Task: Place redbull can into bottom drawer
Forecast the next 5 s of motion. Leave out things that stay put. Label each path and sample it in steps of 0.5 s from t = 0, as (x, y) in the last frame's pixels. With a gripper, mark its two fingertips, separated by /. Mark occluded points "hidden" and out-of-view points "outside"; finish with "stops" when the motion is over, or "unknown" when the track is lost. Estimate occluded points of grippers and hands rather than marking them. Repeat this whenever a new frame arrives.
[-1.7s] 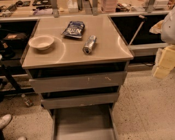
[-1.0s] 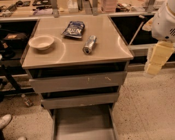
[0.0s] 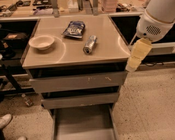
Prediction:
robot gripper with yellow fingers: (130, 70)/(139, 29) (123, 66)/(137, 28) (119, 65)/(137, 30) (106, 55)/(128, 31) (95, 48)/(122, 31) (87, 43)/(117, 29) (80, 38)/(111, 26) (78, 36)/(108, 25) (78, 37)/(107, 28) (76, 38)/(104, 30) (74, 40)/(102, 33)

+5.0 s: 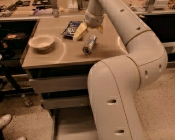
silver and blue Red Bull can: (90, 45) (90, 45) (90, 45) (90, 45) (89, 44) (89, 44) (89, 43) (89, 42) (91, 42) (94, 48) (97, 53)
robot gripper with yellow fingers: (74, 40)/(102, 33) (74, 42)/(101, 35) (74, 44)/(101, 37) (76, 45)/(100, 39) (80, 46)/(97, 41) (84, 47)/(94, 42) (85, 46)/(94, 42) (86, 45)/(94, 41) (87, 45)/(96, 41) (91, 52)/(99, 47) (94, 57)/(102, 51)

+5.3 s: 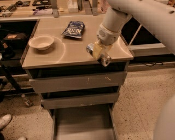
silver and blue Red Bull can: (99, 55) (101, 67) (102, 77) (100, 89) (99, 101) (98, 111) (100, 119) (100, 123) (98, 126) (96, 129) (93, 130)
robot gripper with yellow fingers: (96, 59)/(104, 53) (98, 72)/(107, 66) (98, 81)/(107, 75) (97, 93)/(106, 87) (95, 104)/(104, 99) (95, 114)/(103, 111) (95, 121)/(103, 119) (96, 124)/(104, 125) (94, 126)/(102, 128) (92, 129)/(99, 131) (90, 130)/(97, 133)

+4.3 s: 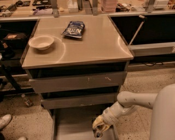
silver and blue Red Bull can: (97, 128) (94, 130) (91, 132) (89, 133) (90, 131) (90, 131) (87, 133) (82, 134) (79, 132) (79, 130) (81, 129)
robot gripper with yellow fingers: (93, 128)/(100, 130) (91, 130)/(97, 132) (88, 131)/(95, 134) (86, 132)/(92, 135) (87, 130)/(93, 134) (88, 130)/(93, 134) (85, 132)/(91, 136) (80, 132)/(85, 137) (77, 130)/(82, 136) (77, 128)/(82, 134) (79, 127)/(83, 133)

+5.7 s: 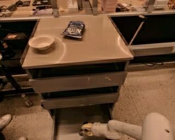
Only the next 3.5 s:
silver and blue Red Bull can: (84, 129) (85, 128) (86, 128) (87, 128) (86, 129) (87, 129) (87, 129) (87, 131)

